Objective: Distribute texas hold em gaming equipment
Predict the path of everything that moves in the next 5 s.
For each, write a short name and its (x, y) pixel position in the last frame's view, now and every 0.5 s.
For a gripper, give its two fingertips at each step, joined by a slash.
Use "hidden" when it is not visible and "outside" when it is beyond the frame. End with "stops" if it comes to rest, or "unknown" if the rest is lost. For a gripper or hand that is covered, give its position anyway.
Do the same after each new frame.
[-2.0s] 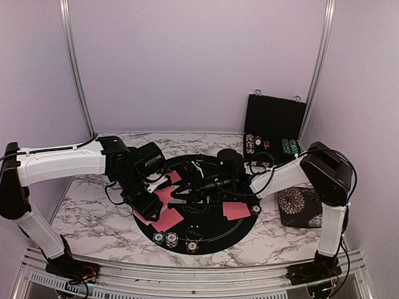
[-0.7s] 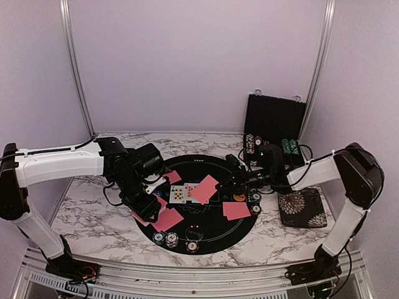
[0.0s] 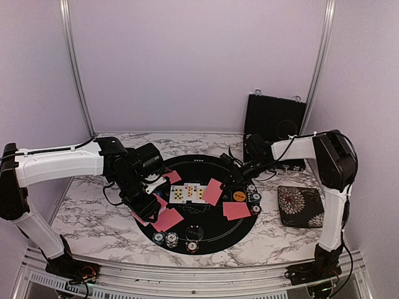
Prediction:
right gripper: (221, 186)/(221, 188) (219, 187)/(219, 189) (214, 188)/(217, 190) (217, 178)/(221, 183) (199, 182)/(203, 188) (175, 191)/(178, 196) (169, 191)/(172, 202) (163, 194)/(166, 203) (160, 198)/(162, 210) stops

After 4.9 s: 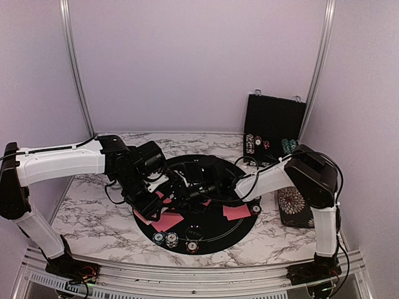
red-backed playing card: (156, 203) (158, 202) (159, 202) (159, 201) (159, 201) (159, 201) (161, 199) (165, 197) (171, 192) (190, 190) (205, 195)
right gripper: (161, 198)/(163, 208) (163, 197)/(165, 204) (164, 196)/(166, 202) (165, 195)/(168, 200) (166, 195)/(168, 200) (167, 196)/(168, 199) (170, 194)/(171, 196) (173, 191)/(174, 193) (181, 187)/(182, 188) (202, 183)/(203, 185) (215, 188)/(216, 190)

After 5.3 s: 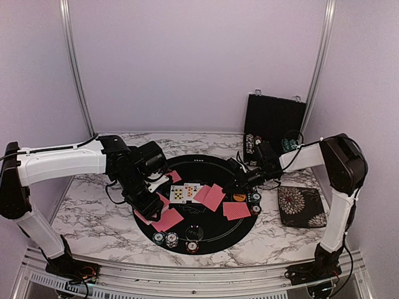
deck of red-backed cards: (152, 209) (154, 207) (157, 206) (170, 200) (190, 191) (190, 178) (192, 175) (194, 173) stops
left gripper: (159, 219)/(154, 221) (160, 218)/(156, 220) (163, 217)/(158, 219) (178, 208)/(173, 211) (199, 196)/(194, 199) (198, 178)/(194, 182) (200, 174)/(195, 178) (201, 171)/(197, 176) (204, 167)/(198, 171) (202, 146)/(196, 152) (189, 140)/(185, 150)
right gripper: (223, 190)/(223, 192) (224, 187)/(225, 190) (229, 181)/(232, 187) (233, 170)/(237, 177) (239, 156)/(244, 162) (240, 158)/(246, 164) (239, 158)/(244, 164) (238, 160)/(244, 166) (237, 162)/(243, 168) (235, 163)/(244, 171) (234, 164)/(246, 172)

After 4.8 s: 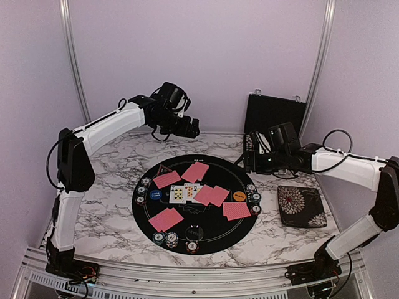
left gripper: (198, 126)/(195, 136) (177, 161)/(171, 171) (186, 176)/(181, 185) (189, 173)/(184, 182) (189, 173)/(184, 182) (189, 174)/(184, 183) (190, 174)/(185, 183) (190, 173)/(184, 182) (188, 174)/(183, 182) (186, 177)/(181, 185) (186, 176)/(181, 184)

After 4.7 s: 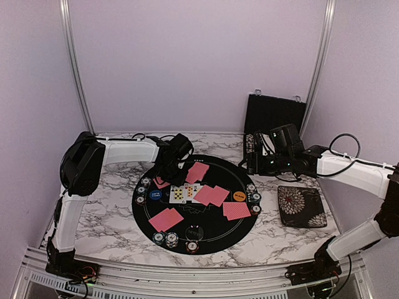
left gripper: (185, 178)/(180, 186) (187, 175)/(181, 183) (187, 174)/(181, 183) (187, 175)/(181, 183) (188, 176)/(183, 184) (190, 176)/(184, 184) (193, 174)/(187, 182) (194, 172)/(189, 181) (191, 174)/(185, 183) (181, 169)/(176, 178) (163, 150)/(160, 159)
right gripper: (238, 166)/(249, 174) (238, 166)/(249, 175) (238, 166)/(249, 175) (238, 166)/(249, 175) (238, 166)/(249, 175) (238, 166)/(248, 175) (238, 167)/(248, 176) (238, 167)/(248, 176) (238, 167)/(248, 176) (237, 167)/(248, 176) (246, 153)/(253, 164)

